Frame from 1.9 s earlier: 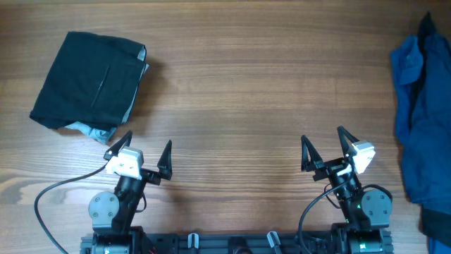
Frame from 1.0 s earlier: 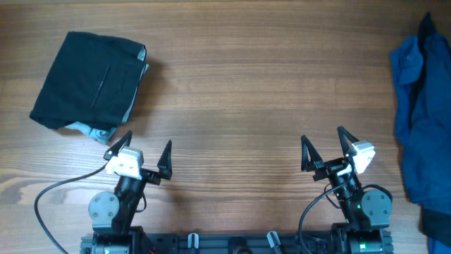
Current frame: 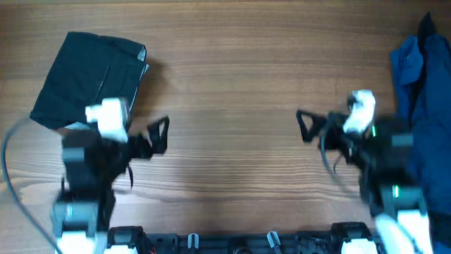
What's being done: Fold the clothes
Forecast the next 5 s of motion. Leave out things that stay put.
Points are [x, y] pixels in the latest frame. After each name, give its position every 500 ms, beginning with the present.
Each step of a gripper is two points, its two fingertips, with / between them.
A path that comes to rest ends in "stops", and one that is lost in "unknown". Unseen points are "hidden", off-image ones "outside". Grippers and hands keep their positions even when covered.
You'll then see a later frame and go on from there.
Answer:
dark blue shorts: [434, 128] [434, 128] [434, 128] [433, 113] [419, 78] [302, 113] [283, 124] stops
robot's left gripper: [132, 119]/[167, 120] [144, 112]/[175, 104] [147, 113]/[177, 106] [151, 113]/[180, 106] [152, 111]/[180, 105] [128, 124]/[165, 126] [135, 122]/[168, 119] [147, 121]/[180, 117] [150, 115]/[183, 112] [155, 114]/[187, 110] [155, 113]/[187, 109]
robot's right gripper: [300, 114]/[329, 114] [354, 36]/[380, 50] [427, 38]/outside [434, 57]/[450, 69] outside [245, 81]/[249, 80] [295, 79]/[317, 79] [302, 121]/[303, 121] [304, 127]/[304, 127] [285, 123]/[314, 125] [309, 142]/[310, 142]

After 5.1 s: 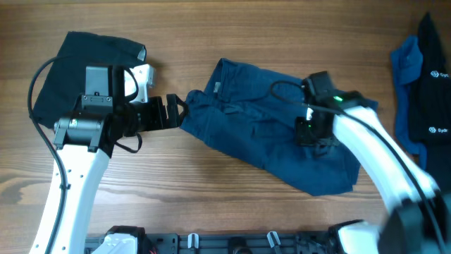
dark blue shorts: [283, 124] [280, 130] [276, 136] [272, 138] [267, 121] [262, 104] [265, 99] stops
robot's left gripper: [155, 113]/[187, 109] [154, 109]/[186, 105] [154, 108]/[186, 105] [154, 108]/[186, 105] [153, 108]/[186, 105] [153, 105]/[186, 102] [154, 105]/[186, 102] [146, 104]/[181, 105] [149, 110]/[183, 109] [148, 110]/[182, 109] [151, 115]/[184, 112]
robot's right gripper: [306, 140]/[307, 140] [296, 175]/[297, 175] [288, 192]/[289, 192] [278, 177]/[292, 168] [287, 111]/[287, 111] [256, 67]/[256, 67] [262, 32]/[274, 33] [320, 87]/[346, 89] [285, 187]/[305, 193] [298, 183]/[303, 186] [317, 188]/[317, 188]

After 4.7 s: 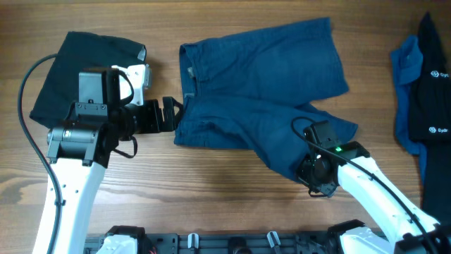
dark blue shorts: [265, 99] [266, 101] [267, 103] [268, 105] [268, 105] [265, 99] [265, 100] [266, 102] [265, 101] [259, 99] [254, 100]
robot's left gripper: [148, 110]/[182, 109] [160, 120]/[192, 116] [180, 124]/[190, 124] [183, 147]/[183, 147] [181, 147]/[181, 147] [180, 149]/[180, 149] [179, 150]/[179, 150] [179, 150]/[179, 150] [178, 150]/[179, 150] [177, 143]/[177, 143] [174, 141]/[174, 141]
robot's right gripper: [307, 182]/[307, 183] [333, 171]/[333, 171] [310, 171]/[324, 182] [297, 181]/[313, 195] [306, 197]/[306, 197] [330, 168]/[330, 168] [323, 173]/[324, 173] [299, 181]/[321, 202] [312, 181]/[312, 181] [335, 154]/[335, 154] [344, 112]/[344, 112]

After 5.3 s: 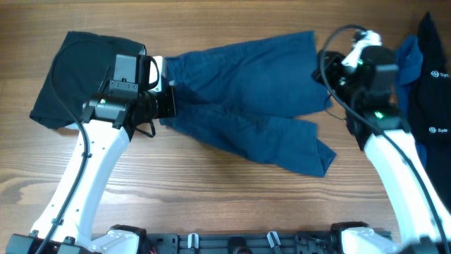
dark blue shorts: [252, 101] [252, 101] [252, 100] [251, 96] [248, 86] [245, 79] [242, 73] [241, 72] [240, 72] [244, 77] [258, 90]
robot's left gripper: [173, 101]/[173, 101] [169, 108]/[169, 108] [168, 110]/[168, 110] [168, 116]/[168, 116] [169, 81]/[169, 81] [170, 75]/[171, 75] [158, 51]/[163, 50] [153, 67]/[176, 57] [170, 88]/[188, 81] [172, 97]/[189, 91] [162, 94]/[182, 87]
robot's right gripper: [319, 55]/[319, 55] [296, 116]/[314, 127] [308, 128]/[308, 128] [337, 89]/[337, 89] [321, 41]/[321, 41] [306, 44]/[307, 45] [309, 35]/[309, 35] [307, 40]/[316, 45] [299, 66]/[310, 67] [307, 93]/[307, 94] [318, 98]/[341, 109]

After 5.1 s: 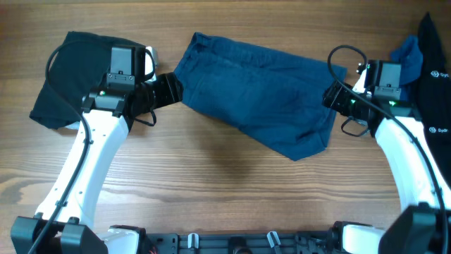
dark blue shorts: [262, 94] [262, 94] [268, 89] [273, 87] [274, 87] [275, 87] [276, 85] [275, 82] [272, 80] stops
robot's left gripper: [161, 94]/[182, 87] [160, 93]/[183, 86] [160, 89]/[183, 82] [159, 85]/[185, 78] [172, 61]/[201, 64] [201, 50]/[217, 53] [214, 61]/[214, 61] [198, 35]/[198, 35] [183, 46]/[203, 46] [197, 53]/[219, 55] [201, 63]/[222, 67]
robot's right gripper: [325, 94]/[348, 105] [319, 101]/[324, 103] [345, 59]/[345, 59] [345, 61]/[345, 61] [348, 75]/[348, 75] [342, 80]/[342, 80] [343, 78]/[343, 79] [363, 42]/[363, 42] [336, 64]/[356, 72] [339, 95]/[346, 98] [344, 105]/[344, 105]

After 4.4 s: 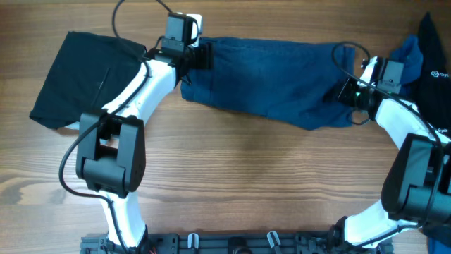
dark blue shorts: [272, 80] [274, 78] [278, 77] [283, 76] [283, 76] [284, 75] [285, 75] [256, 89] [222, 93] [238, 91] [240, 89]
robot's left gripper: [191, 51]/[213, 53] [201, 64]/[222, 67] [201, 63]/[223, 67] [199, 63]/[227, 68] [197, 72]/[226, 76] [196, 79]/[224, 81] [226, 79]/[237, 79] [194, 102]/[194, 102] [200, 80]/[201, 80] [232, 76]/[256, 79] [202, 64]/[235, 60]
robot's right gripper: [338, 89]/[348, 94] [340, 104]/[349, 109] [378, 107]/[378, 108] [352, 82]/[352, 83] [314, 82]/[314, 82] [326, 83]/[326, 84] [325, 85]/[326, 85] [345, 75]/[346, 75] [347, 84]/[347, 84] [344, 91]/[344, 91] [315, 88]/[315, 89]

